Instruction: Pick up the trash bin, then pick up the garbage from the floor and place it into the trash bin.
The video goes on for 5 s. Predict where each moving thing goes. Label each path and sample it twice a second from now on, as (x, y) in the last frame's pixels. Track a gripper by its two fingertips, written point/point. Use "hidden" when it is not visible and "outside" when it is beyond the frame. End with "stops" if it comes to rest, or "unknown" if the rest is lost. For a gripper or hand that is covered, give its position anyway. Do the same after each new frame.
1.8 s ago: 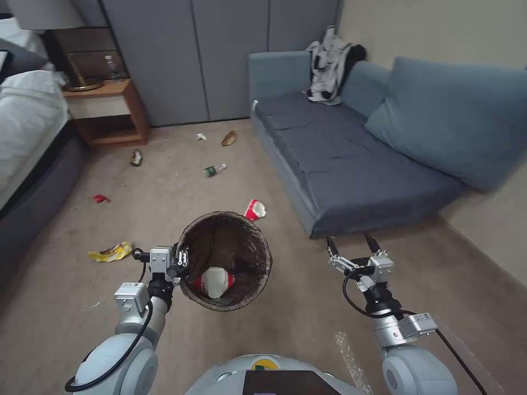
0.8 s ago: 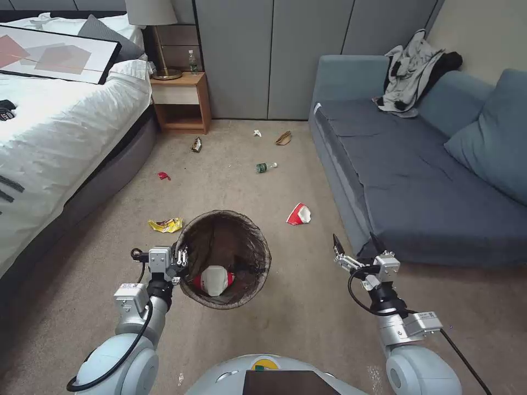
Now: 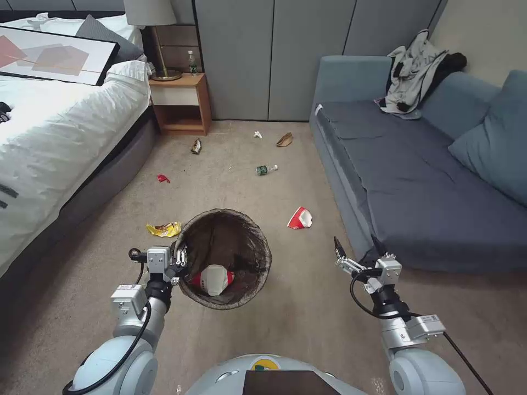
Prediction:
crushed red and white paper bowl: (301, 219) (301, 225) (303, 234) (306, 246) (309, 261) (312, 275) (314, 287) stops
plastic bottle with green label: (266, 170) (265, 173) (266, 178) (267, 185) (267, 194) (268, 202) (268, 209) stops
robot's right gripper: (371, 237)/(336, 239) (371, 238)/(337, 240) (371, 239)/(336, 241) (371, 240)/(337, 242) (371, 240)/(337, 243) (370, 241)/(336, 243) (368, 241)/(334, 244) (355, 248)/(324, 251) (347, 258)/(319, 257) (333, 261)/(308, 258) (338, 276)/(313, 270)

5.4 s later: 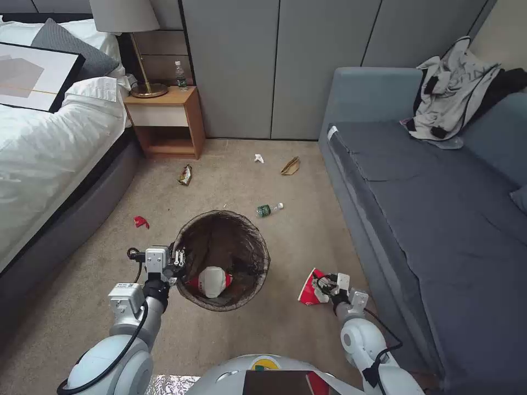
trash bin with dark liner: (221, 261) (222, 260) (223, 259) (224, 259) (225, 258) (226, 258) (227, 258) (229, 260) (232, 262) stops
crushed red and white paper bowl: (315, 289) (315, 289) (315, 289) (312, 287) (312, 286) (320, 279) (327, 251) (317, 218) (286, 223) (263, 240) (251, 253)
red paper bowl with white base: (212, 281) (212, 280) (213, 280) (214, 279) (215, 278) (216, 278) (217, 278) (219, 279) (221, 282) stops
robot's left gripper: (184, 236)/(186, 236) (184, 236)/(186, 236) (185, 235)/(187, 235) (186, 234)/(188, 234) (187, 233)/(189, 233) (187, 232)/(189, 232) (189, 233)/(191, 233) (190, 234)/(193, 234) (195, 235)/(197, 235) (199, 234)/(201, 234) (199, 233)/(201, 233)
robot's right gripper: (338, 281)/(313, 274) (330, 286)/(306, 278) (325, 290)/(302, 281) (318, 288)/(307, 283) (314, 286)/(313, 286) (323, 284)/(322, 283) (337, 248)/(336, 248) (326, 212)/(325, 212) (295, 215)/(294, 215) (274, 232)/(273, 233) (258, 244)/(257, 245)

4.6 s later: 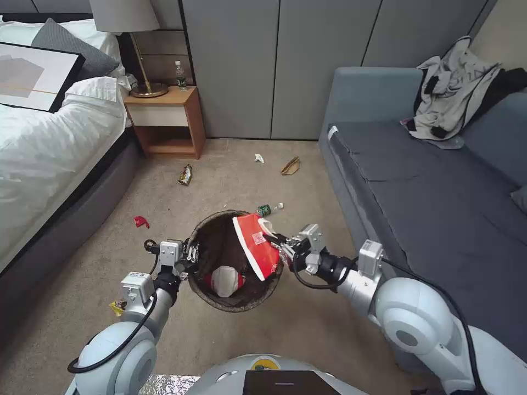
trash bin with dark liner: (235, 261) (234, 261) (234, 261) (234, 260) (233, 259) (233, 258) (231, 257) (227, 256) (221, 258) (217, 258) (214, 258)
crushed red and white paper bowl: (257, 245) (249, 256) (242, 266) (238, 269) (237, 266) (237, 264) (234, 262) (230, 261) (224, 262) (219, 263) (217, 263)
red paper bowl with white base: (225, 281) (224, 281) (223, 280) (223, 279) (222, 279) (221, 278) (218, 277) (212, 276) (206, 277) (202, 278) (199, 278)
robot's left gripper: (199, 233)/(201, 233) (199, 233)/(201, 233) (199, 233)/(201, 233) (200, 232)/(202, 233) (199, 232)/(201, 232) (197, 232)/(200, 232) (192, 232)/(194, 232) (190, 231)/(192, 231) (184, 232)/(186, 232) (180, 234)/(182, 234) (177, 234)/(180, 234)
robot's right gripper: (270, 235)/(269, 236) (257, 244)/(256, 244) (254, 243)/(251, 246) (257, 237)/(240, 250) (268, 221)/(242, 241) (296, 201)/(268, 216) (324, 192)/(292, 202) (350, 215)/(314, 222) (351, 225)/(315, 229) stops

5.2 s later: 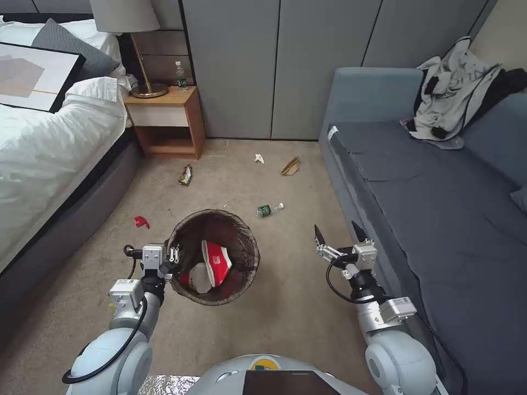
trash bin with dark liner: (213, 258) (214, 258) (214, 257) (212, 256) (210, 255) (207, 254) (204, 252) (206, 251) stops
plastic bottle with green label: (268, 210) (269, 214) (269, 224) (270, 240) (272, 259) (273, 273) stops
robot's left gripper: (177, 234)/(179, 234) (178, 233)/(180, 233) (178, 233)/(180, 233) (175, 233)/(178, 233) (173, 232)/(176, 232) (169, 231)/(172, 231) (165, 230)/(168, 230) (170, 227)/(172, 227) stops
robot's right gripper: (351, 223)/(316, 227) (351, 224)/(316, 228) (350, 225)/(316, 230) (350, 226)/(316, 230) (349, 227)/(315, 231) (345, 229)/(312, 235) (331, 225)/(304, 238) (317, 236)/(296, 255) (306, 254)/(291, 275) (296, 260)/(283, 281) (293, 257)/(281, 276)

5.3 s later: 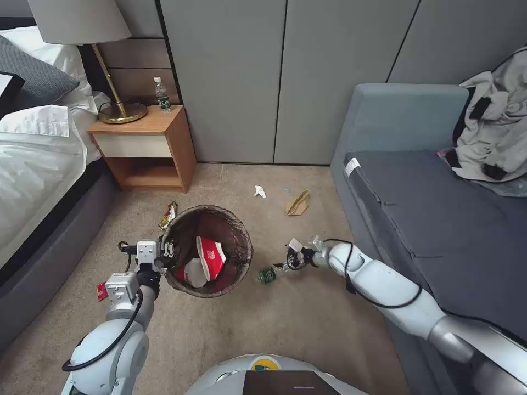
plastic bottle with green label: (273, 273) (273, 273) (273, 273) (273, 273) (272, 273) (270, 274) (269, 274) (269, 272) (273, 265) (281, 254) (280, 237)
robot's right gripper: (288, 248)/(276, 267) (278, 250)/(268, 269) (277, 256)/(267, 275) (276, 258)/(266, 278) (274, 263)/(263, 283) (273, 265)/(263, 284) (269, 270)/(263, 281) (268, 272)/(265, 278) (273, 263)/(269, 269) (285, 254)/(280, 260) (283, 238)/(278, 244)

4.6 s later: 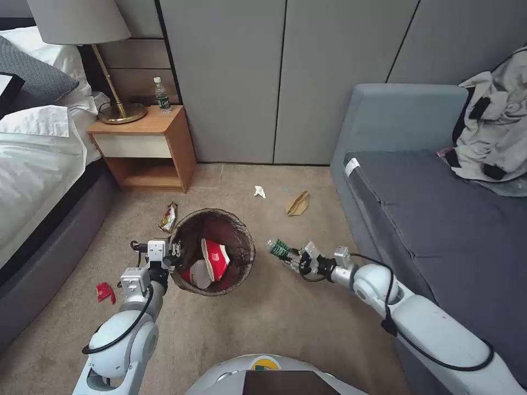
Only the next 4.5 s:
plastic bottle with green label: (283, 252) (279, 234) (267, 207) (239, 214) (213, 226) (210, 230) (203, 252) (198, 261) stops
robot's right gripper: (286, 250)/(281, 256) (282, 233)/(276, 240) (271, 209)/(265, 217) (248, 215)/(242, 225) (218, 230)/(212, 241) (218, 233)/(211, 244) (218, 229)/(204, 252) (224, 223)/(204, 257) (245, 192)/(220, 220) (283, 179)/(254, 196)

